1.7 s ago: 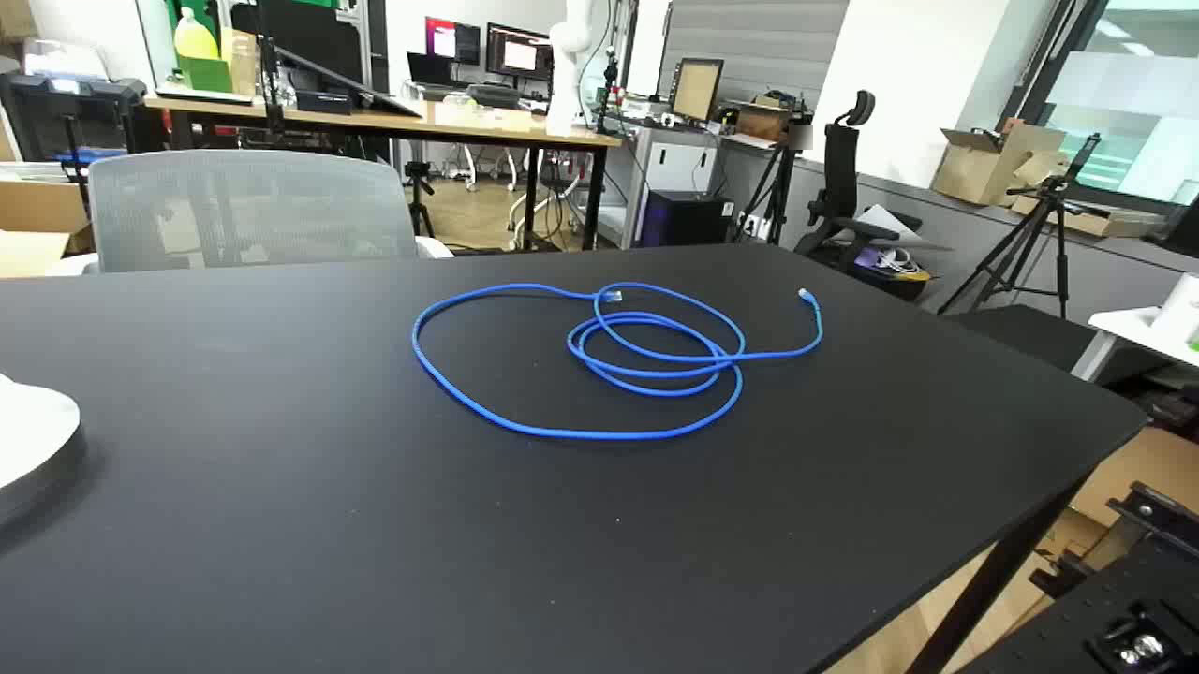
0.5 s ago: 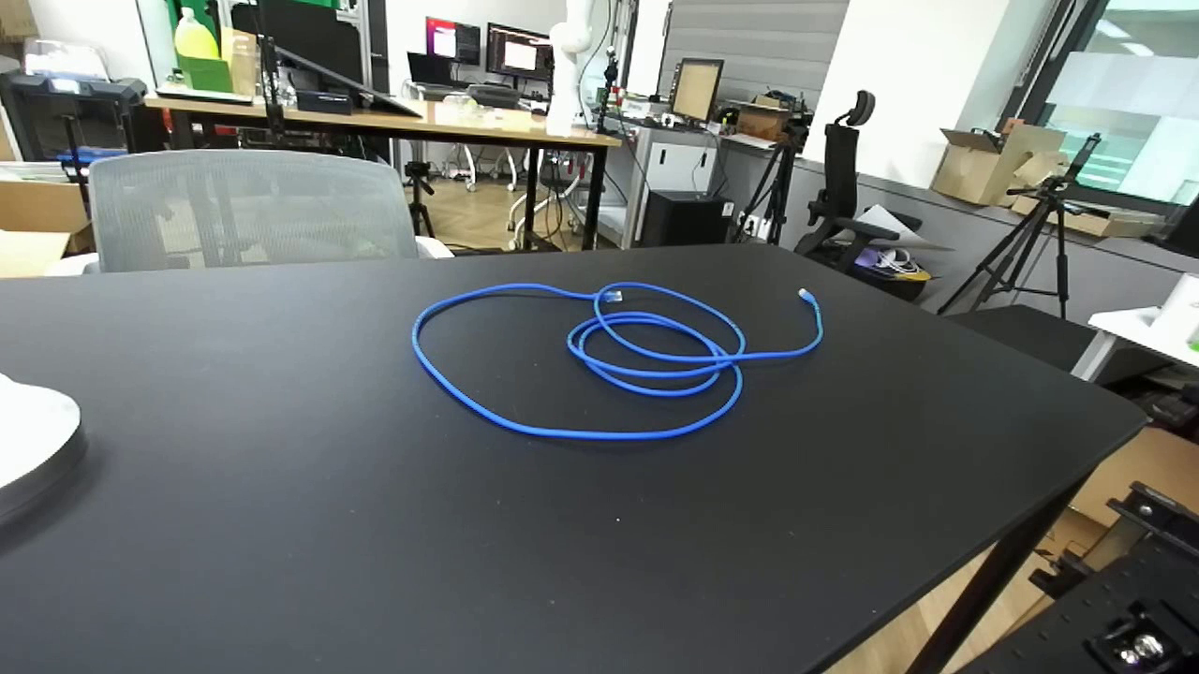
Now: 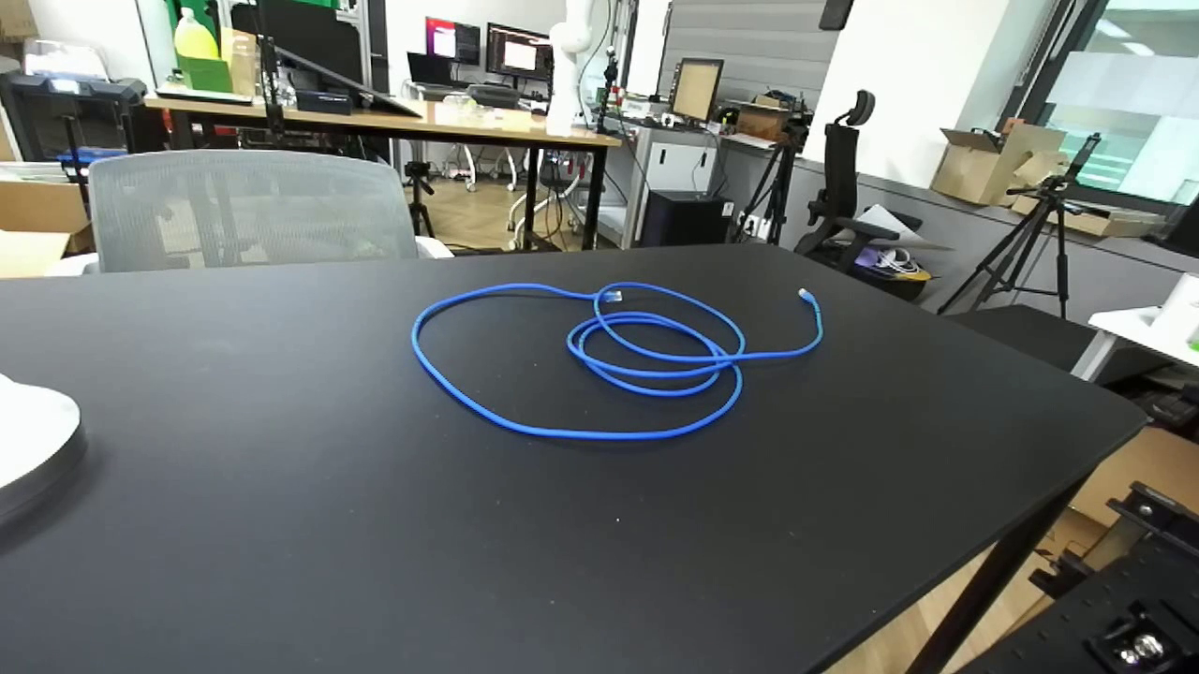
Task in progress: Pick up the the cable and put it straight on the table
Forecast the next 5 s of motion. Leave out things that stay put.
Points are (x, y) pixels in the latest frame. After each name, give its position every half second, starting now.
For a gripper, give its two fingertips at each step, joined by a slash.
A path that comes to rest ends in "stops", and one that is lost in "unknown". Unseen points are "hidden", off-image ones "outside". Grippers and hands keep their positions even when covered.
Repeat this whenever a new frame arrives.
gripper: (827, 27)/outside (821, 71)/(763, 42) (830, 123)/(764, 111) (774, 184)/(712, 180) (712, 210)/(652, 209) (713, 213)/(652, 212) (703, 265)/(644, 265) (667, 283)/(610, 285) (636, 296)/(587, 298) (612, 308)/(592, 308) (599, 305)/(595, 305)

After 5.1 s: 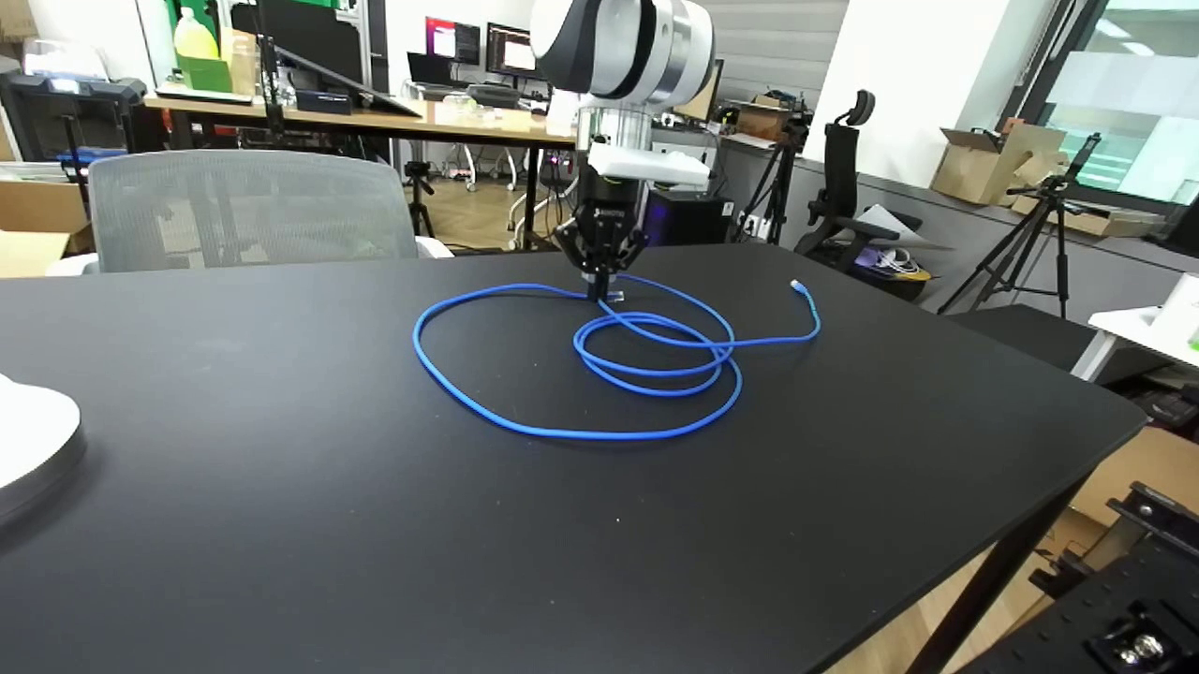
blue ethernet cable: (626, 354) (630, 345) (644, 337) (660, 338) (676, 339) (689, 337) (703, 335) stops
gripper: (599, 302)/(595, 302) (616, 253)/(612, 253) (687, 223)/(683, 223) (749, 213)/(745, 212) (811, 221)/(807, 220) (838, 251)/(833, 250) (850, 278)/(846, 277) (860, 286)/(837, 276) (835, 249)/(784, 228) (757, 213)/(697, 192) (746, 238)/(685, 218)

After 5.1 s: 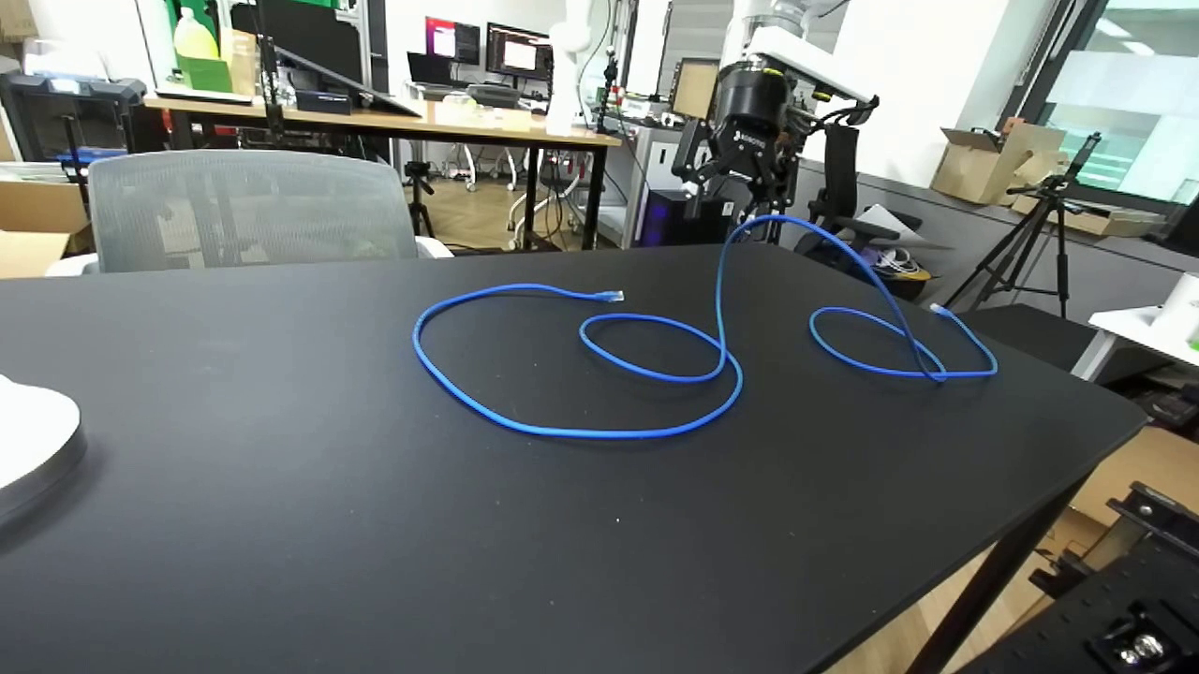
blue ethernet cable: (706, 337) (706, 337) (706, 335) (706, 320) (704, 297) (682, 296) (661, 294) stops
gripper: (755, 240)/(694, 222) (809, 235)/(762, 226) (809, 250)/(794, 249) (765, 232)/(763, 232) (743, 196)/(741, 197) (679, 195)/(677, 195) (594, 203)/(592, 203) (607, 221)/(600, 223) (634, 218)/(600, 224) (637, 195)/(586, 198) (670, 204)/(615, 214)

